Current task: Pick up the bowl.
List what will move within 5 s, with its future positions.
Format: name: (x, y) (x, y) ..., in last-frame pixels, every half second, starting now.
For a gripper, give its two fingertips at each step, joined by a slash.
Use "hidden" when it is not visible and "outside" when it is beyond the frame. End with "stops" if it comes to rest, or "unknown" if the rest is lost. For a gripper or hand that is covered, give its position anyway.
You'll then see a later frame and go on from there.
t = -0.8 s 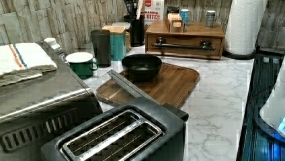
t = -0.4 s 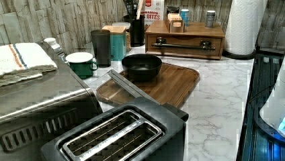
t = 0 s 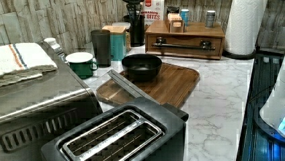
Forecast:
black bowl: (142, 67) (142, 67) (142, 67) (142, 67) (142, 67) (142, 67) (142, 67) (144, 67) (147, 68) (152, 68) (149, 47)
robot gripper: (132, 20)/(138, 19) (155, 30)/(168, 29) (157, 37)/(175, 37) (155, 44)/(175, 45) (154, 50)/(176, 53) (154, 56)/(177, 60) (155, 63)/(177, 67) (158, 65)/(175, 70) (163, 66)/(172, 68) (170, 63)/(173, 65) (168, 40)/(171, 41)

